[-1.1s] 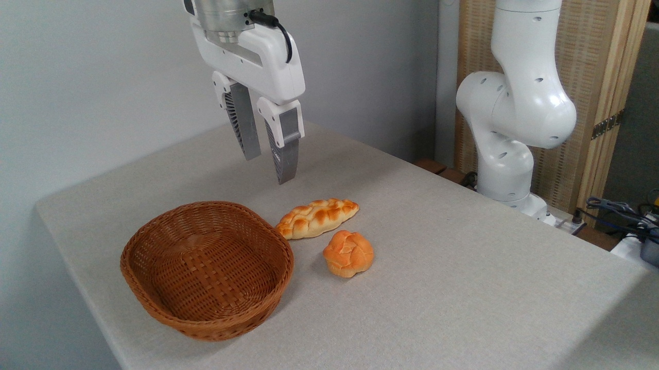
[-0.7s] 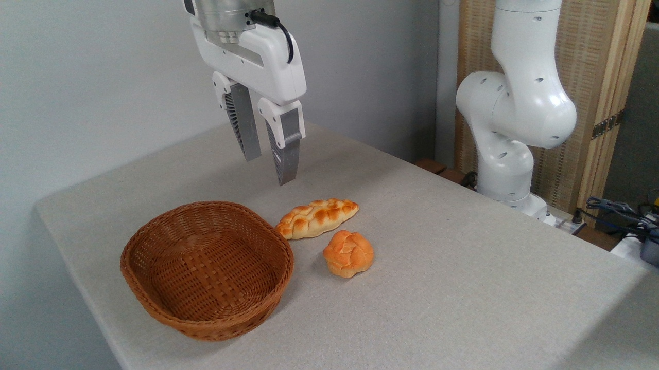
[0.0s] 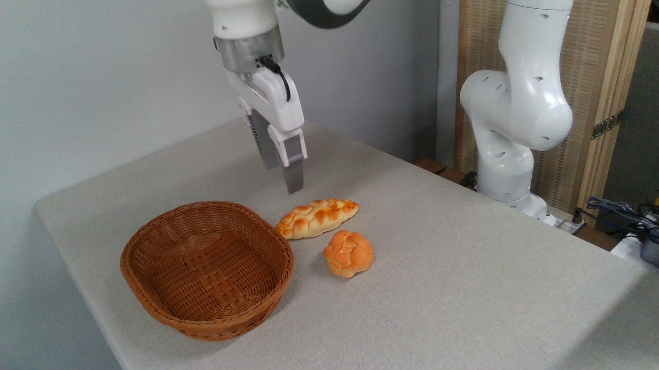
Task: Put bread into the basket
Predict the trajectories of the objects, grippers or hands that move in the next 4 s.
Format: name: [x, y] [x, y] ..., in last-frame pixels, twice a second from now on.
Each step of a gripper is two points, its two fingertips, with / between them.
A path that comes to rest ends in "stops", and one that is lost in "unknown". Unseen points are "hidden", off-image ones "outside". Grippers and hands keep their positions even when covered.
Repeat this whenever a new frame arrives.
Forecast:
long braided bread loaf: [317, 219] [317, 219] [316, 219] [315, 208] [306, 191] [228, 181] [206, 238] stops
robot gripper: [272, 169]/[295, 192] [300, 196]/[321, 218] [306, 209]/[325, 231] [308, 201]/[322, 218] [300, 184]/[310, 194] [227, 170]/[240, 181] [190, 203]/[209, 219] [194, 186]/[221, 211] [229, 163]/[254, 186]

